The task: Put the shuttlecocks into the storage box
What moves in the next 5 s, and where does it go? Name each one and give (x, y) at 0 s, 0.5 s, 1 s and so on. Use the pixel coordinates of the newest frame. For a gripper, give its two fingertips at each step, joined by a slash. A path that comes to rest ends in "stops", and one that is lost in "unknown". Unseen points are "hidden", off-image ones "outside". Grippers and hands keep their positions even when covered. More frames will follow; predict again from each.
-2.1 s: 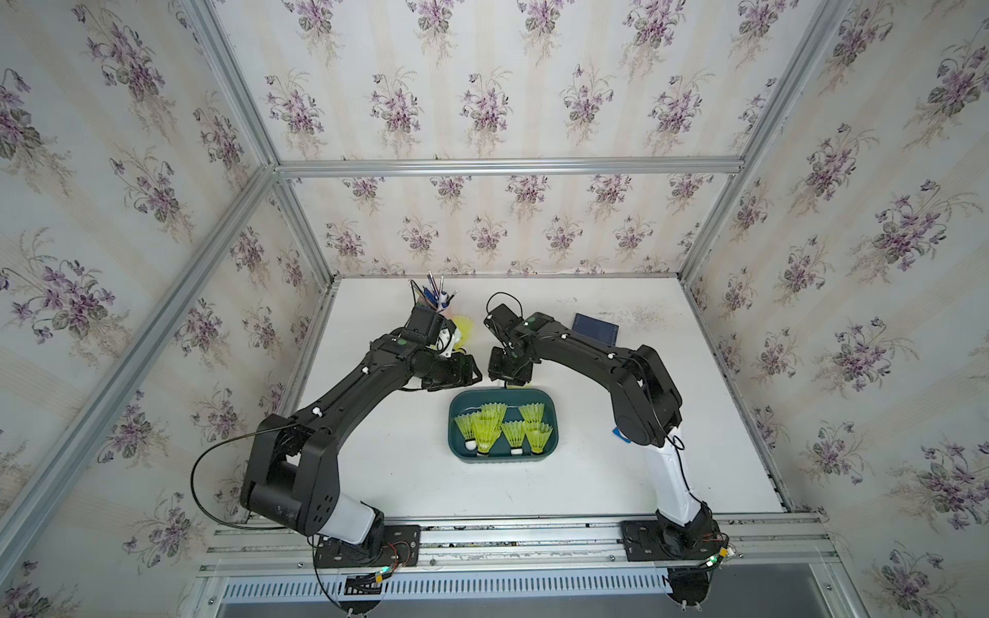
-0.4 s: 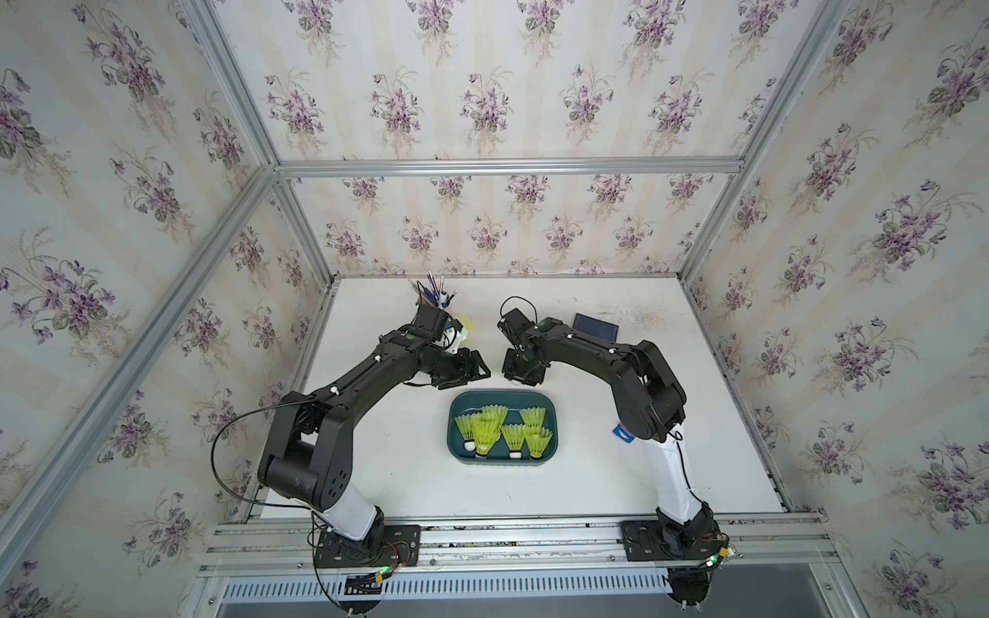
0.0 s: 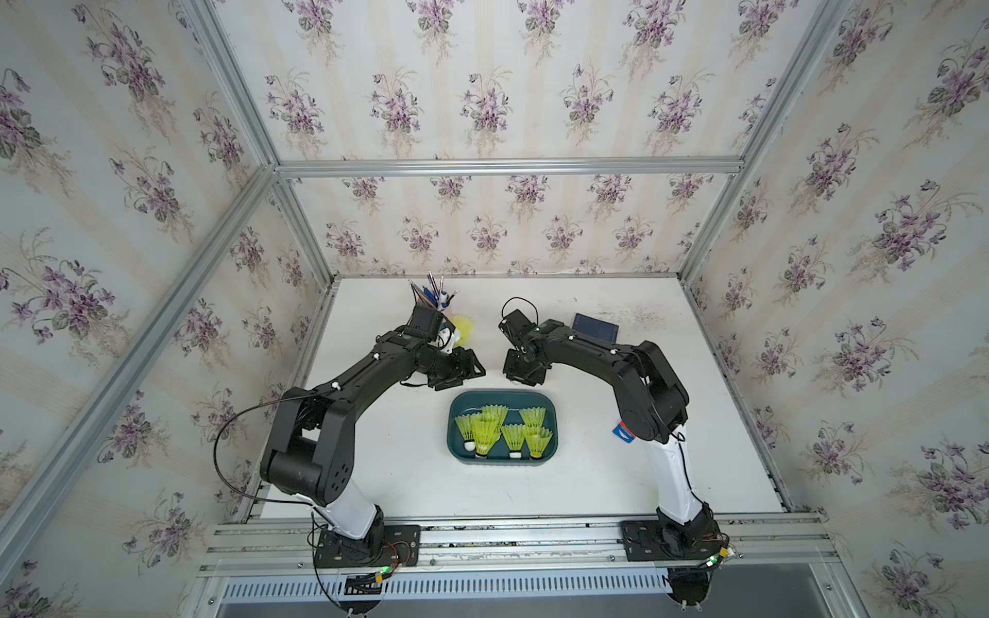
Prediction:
robot's left gripper: (464, 382)/(485, 373) (465, 377)/(485, 368) (465, 374)/(486, 365) (466, 388)/(489, 383) (477, 423)/(502, 425) (485, 432)/(510, 435) (488, 429)/(514, 432) (488, 428)/(514, 432) (480, 411)/(507, 412) (443, 385)/(467, 377) (422, 383)/(444, 371)
robot's right gripper: (511, 379)/(522, 382) (512, 378)/(522, 381) (513, 364)/(522, 366) (516, 382)/(527, 383) (537, 419)/(547, 419) (536, 427)/(547, 427) (535, 430)/(546, 430) (534, 428)/(551, 427) (525, 407)/(545, 405) (493, 368)/(509, 364) (475, 358)/(492, 356)

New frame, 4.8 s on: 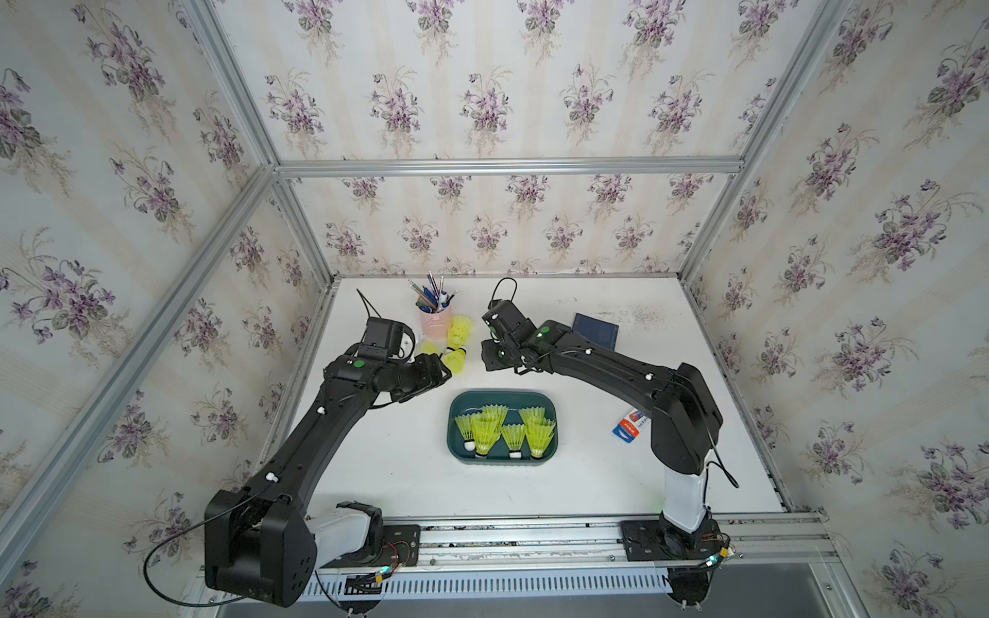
robot's left gripper: (427, 385)/(450, 374) (421, 381)/(440, 367) (422, 371)/(437, 352) (429, 367)/(440, 348) (435, 363)/(443, 349) (437, 368)/(443, 357) (434, 368)/(439, 360) (436, 367)/(444, 360) (465, 398)/(476, 395) (495, 433)/(507, 433) (506, 441)/(517, 441)
robot's right gripper: (482, 358)/(498, 355) (469, 350)/(486, 350) (463, 339)/(487, 337) (464, 344)/(491, 339) (470, 348)/(496, 343) (472, 348)/(497, 343) (472, 348)/(496, 344) (480, 359)/(504, 355) (504, 385)/(529, 381) (535, 425)/(559, 421) (544, 446)/(568, 443)

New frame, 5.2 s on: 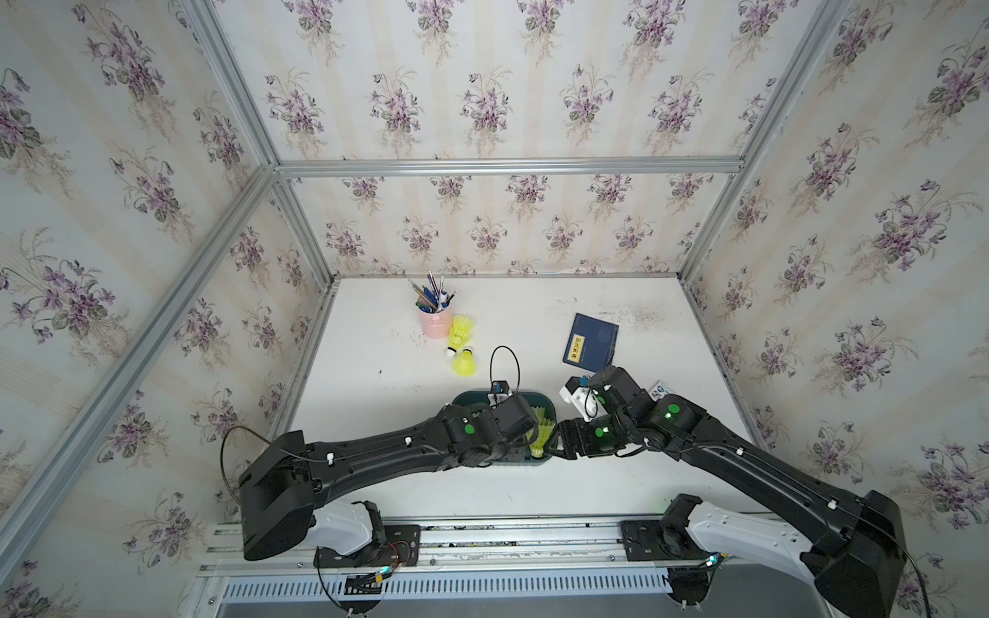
robot's left gripper: (505, 442)/(517, 442) (507, 445)/(519, 445) (507, 446)/(519, 446) (502, 447)/(521, 448) (494, 445)/(520, 445) (483, 418)/(510, 415) (454, 386)/(475, 382) (441, 366)/(458, 362) (445, 346)/(459, 346) (447, 341)/(461, 342) (436, 355)/(453, 356)
robot's right gripper: (545, 449)/(569, 448) (541, 448)/(565, 447) (538, 437)/(562, 435) (538, 435)/(562, 433) (537, 430)/(562, 429) (531, 410)/(558, 410) (523, 386)/(549, 387) (511, 364)/(535, 366) (492, 342)/(515, 346) stops

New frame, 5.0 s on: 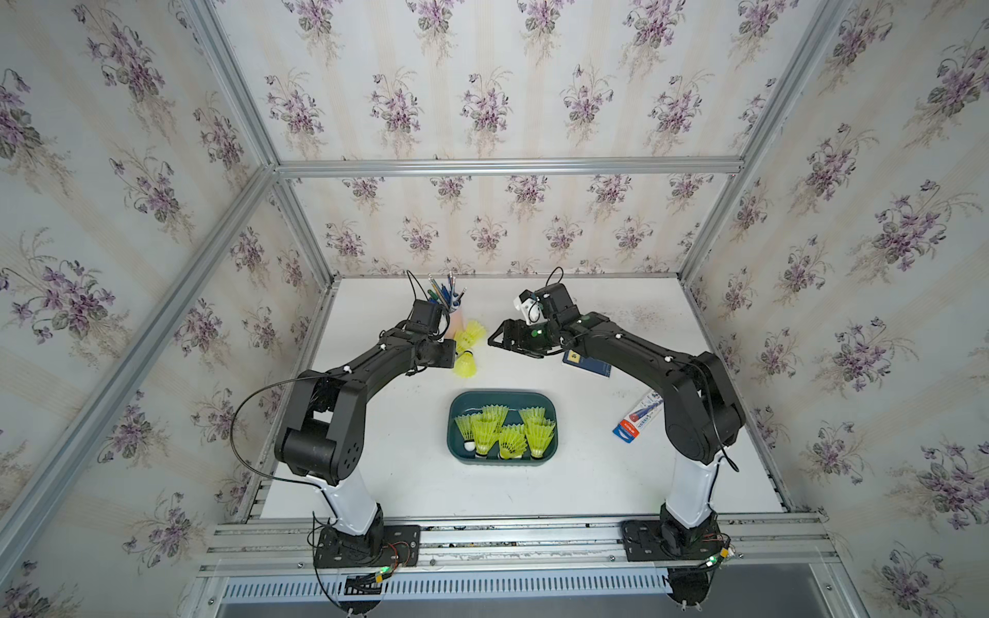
yellow shuttlecock: (464, 362) (464, 362) (464, 362) (472, 360) (480, 359) (487, 358) stops
yellow shuttlecock: (473, 332) (473, 332) (473, 332) (473, 332) (473, 332) (473, 333) (474, 334) (474, 336) (472, 345) (468, 354) (463, 357)
robot's left gripper: (436, 355)/(453, 356) (429, 348)/(449, 348) (424, 369)/(441, 366) (437, 363)/(456, 360) (444, 355)/(465, 354) (454, 355)/(472, 355) (461, 359)/(470, 360) (461, 367)/(470, 368) (457, 380)/(466, 381) (450, 391)/(459, 391) (442, 393)/(452, 393)

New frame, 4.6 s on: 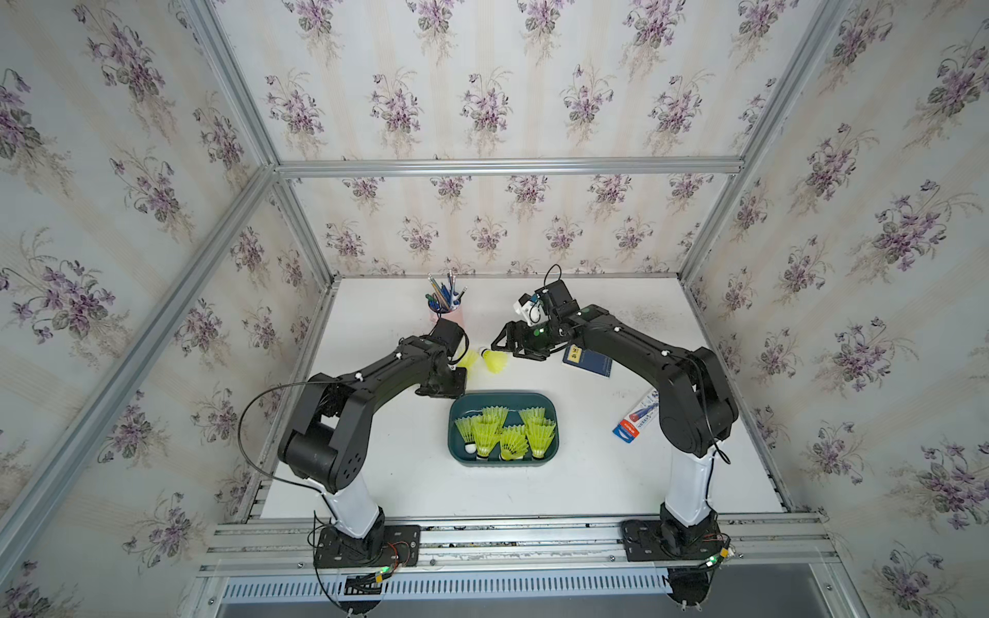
yellow shuttlecock: (465, 360) hidden hidden hidden hidden hidden hidden hidden (460, 440) stops
robot's left gripper: (449, 393)/(458, 393) (439, 397)/(449, 397) (429, 401)/(439, 401) (439, 415)/(450, 413) (449, 433)/(460, 431) (454, 439)/(465, 436) (455, 445)/(469, 442) (449, 446)/(465, 442) (439, 427)/(455, 423) (436, 391)/(453, 388) (449, 374)/(461, 373)
robot's right gripper: (492, 347)/(512, 354) (491, 350)/(512, 356) (492, 349)/(512, 355) (495, 362)/(517, 364) (500, 397)/(521, 394) (499, 402)/(521, 398) (499, 402)/(520, 399) (497, 401)/(518, 398) (492, 393)/(514, 389) (495, 362)/(522, 367) (492, 353)/(520, 359)

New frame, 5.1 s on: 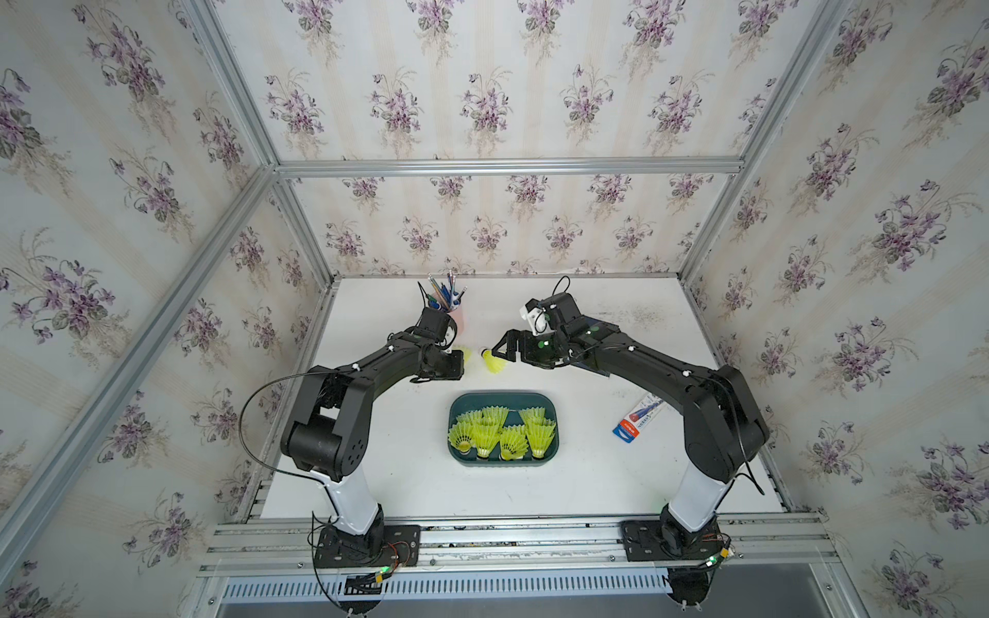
robot's left gripper: (451, 372)/(463, 372) (454, 370)/(467, 371) (454, 370)/(468, 372) (455, 373)/(464, 375) (449, 377)/(458, 377) (446, 414)/(456, 413) (450, 438)/(461, 436) (452, 436)/(463, 434) (453, 437)/(470, 434) (443, 437)/(465, 433) (430, 409)/(462, 402)
robot's right gripper: (493, 352)/(520, 358) (495, 351)/(521, 359) (495, 353)/(521, 361) (496, 354)/(521, 361) (500, 352)/(524, 359) (495, 375)/(521, 376) (495, 405)/(522, 401) (490, 419)/(516, 413) (491, 422)/(517, 416) (489, 419)/(515, 413) (480, 388)/(504, 388)

